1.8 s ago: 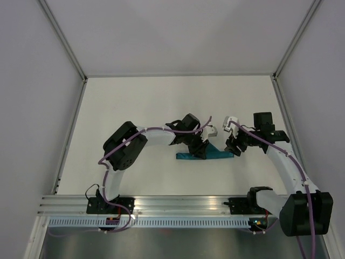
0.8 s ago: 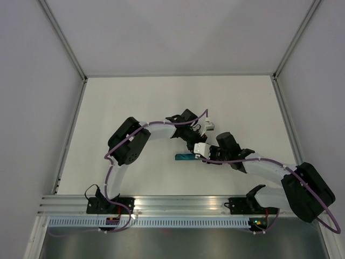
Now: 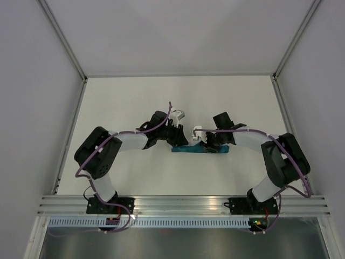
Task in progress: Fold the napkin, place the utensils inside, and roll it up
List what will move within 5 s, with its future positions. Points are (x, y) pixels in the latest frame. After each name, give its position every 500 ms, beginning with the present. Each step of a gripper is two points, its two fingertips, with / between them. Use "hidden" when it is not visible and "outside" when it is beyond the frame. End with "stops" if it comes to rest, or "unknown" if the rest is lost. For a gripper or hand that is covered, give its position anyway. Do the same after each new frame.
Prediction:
teal rolled napkin: (200, 148) (199, 147) (199, 147) (200, 149) (201, 151) (202, 149) (203, 147) (206, 147) (210, 146) (213, 144) (214, 144)
robot's left gripper: (186, 142)/(188, 143) (182, 140)/(186, 145) (194, 145)/(198, 154) (198, 145)/(199, 153) (201, 150)/(201, 154) (201, 147)/(202, 151) (203, 145)/(205, 148) (207, 146)/(208, 148) (211, 146)/(213, 147) (213, 143)/(216, 143) (213, 142)/(217, 143)
robot's right gripper: (204, 150)/(204, 147) (203, 149)/(203, 146) (203, 150)/(203, 148) (203, 153)/(203, 151) (203, 154)/(204, 151) (207, 132)/(211, 127) (225, 116)/(231, 112) (228, 133)/(232, 130) (223, 138)/(225, 137) (218, 130)/(220, 129) (217, 126)/(220, 125)

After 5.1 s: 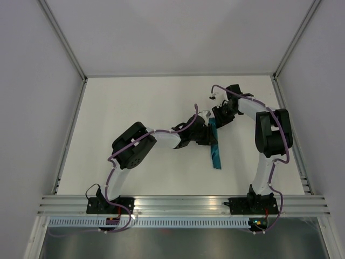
teal rolled napkin: (215, 144) (215, 144) (214, 144) (215, 142) (216, 140) (218, 133) (217, 124) stops
robot's left gripper: (213, 142)/(217, 143) (213, 142)/(217, 143) (213, 142)/(216, 142) (211, 142)/(215, 142) (205, 143)/(212, 143) (199, 143)/(206, 143) (193, 138)/(200, 139) (191, 137)/(198, 138) (192, 136)/(199, 137) (193, 136)/(200, 136) (186, 129)/(194, 129)
robot's right gripper: (217, 127)/(220, 125) (220, 128)/(225, 126) (214, 134)/(219, 131) (211, 134)/(213, 133) (212, 132)/(214, 131) (214, 126)/(217, 125) (217, 117)/(220, 115) (215, 114)/(221, 112) (213, 116)/(221, 113) (211, 115)/(220, 112) (219, 102)/(230, 100)

